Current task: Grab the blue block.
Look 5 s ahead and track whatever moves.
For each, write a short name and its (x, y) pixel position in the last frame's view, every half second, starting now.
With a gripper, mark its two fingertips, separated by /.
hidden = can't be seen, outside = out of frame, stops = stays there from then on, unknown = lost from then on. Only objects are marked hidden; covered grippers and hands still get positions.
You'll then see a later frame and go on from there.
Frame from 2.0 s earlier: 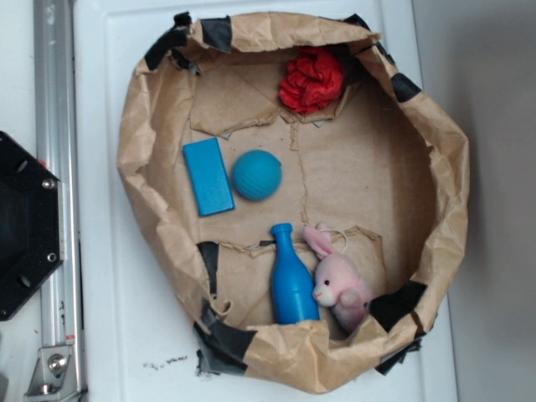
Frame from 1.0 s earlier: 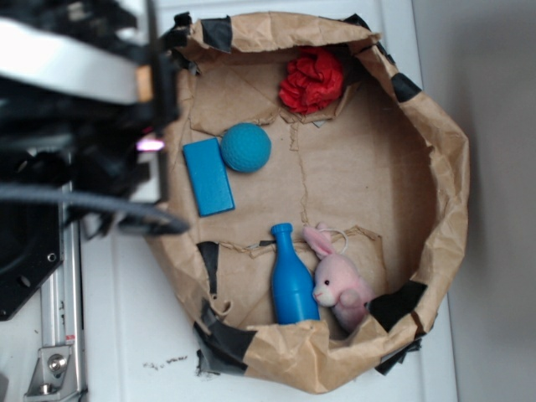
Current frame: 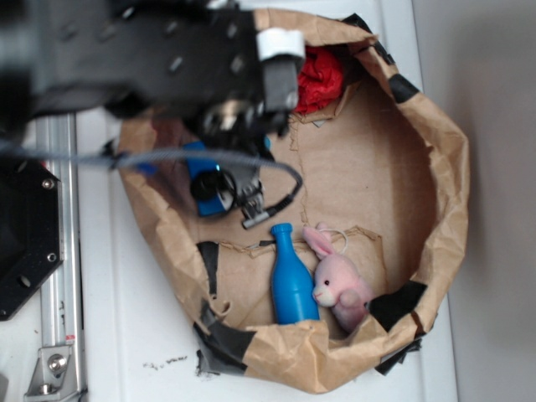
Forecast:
teal dimpled ball: (245, 147) hidden (245, 147) (245, 147) (250, 147) (255, 146) (260, 147) (265, 148) (271, 150) (276, 155) (271, 153)
robot's right gripper: (210, 118)/(241, 198) (204, 128)/(245, 206) (202, 155)/(255, 217) (202, 169)/(256, 221) (241, 146)/(289, 198) (244, 150)/(288, 206) (218, 136)/(244, 211) (205, 116)/(211, 196) (222, 134)/(220, 211) (250, 169)/(232, 239) (260, 169)/(241, 237)

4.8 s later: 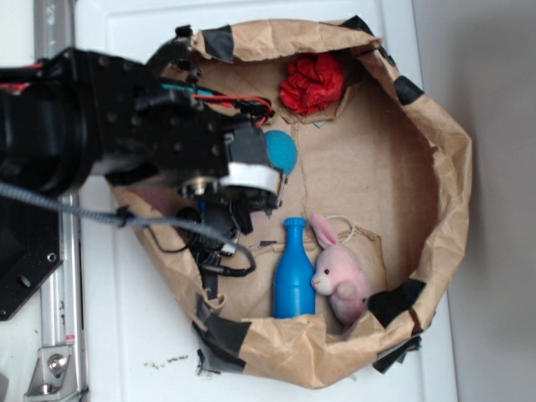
blue rectangular block: (204, 181) hidden hidden (183, 165) (183, 163) (188, 166) (196, 169) (199, 171) (199, 171) (201, 171) (208, 171)
teal dimpled ball: (272, 154) (268, 150) (265, 147) (254, 146) (250, 145) (250, 145) (250, 146) (250, 147) (250, 147) (253, 148) (269, 157)
robot's right gripper: (255, 170)/(236, 239) (262, 168)/(243, 237) (235, 135)/(214, 206) (208, 110)/(193, 183) (203, 109)/(191, 182) (196, 107)/(212, 180) (211, 125)/(255, 191) (195, 133)/(245, 195) (176, 126)/(229, 185) (184, 141)/(239, 188) (204, 149)/(259, 195)

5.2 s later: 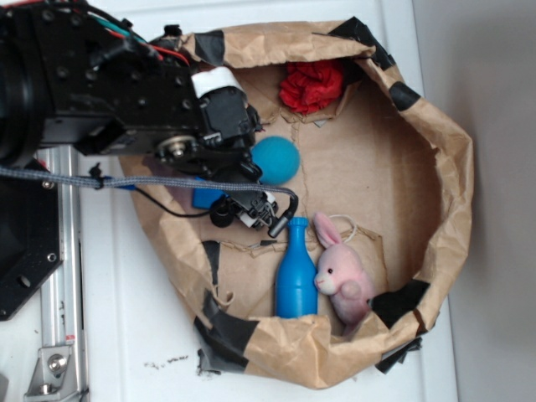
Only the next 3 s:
blue rectangular block: (211, 172) (228, 173) (228, 173) (229, 174) (233, 174) (258, 174) (356, 151)
teal dimpled ball: (275, 161) (277, 161) (279, 160) (278, 158) (279, 159) (294, 166) hidden
robot's right gripper: (208, 150)/(263, 196) (185, 160)/(249, 197) (186, 154)/(249, 191) (203, 146)/(263, 185) (217, 158)/(268, 192) (237, 158)/(267, 201) (344, 107)/(358, 177)

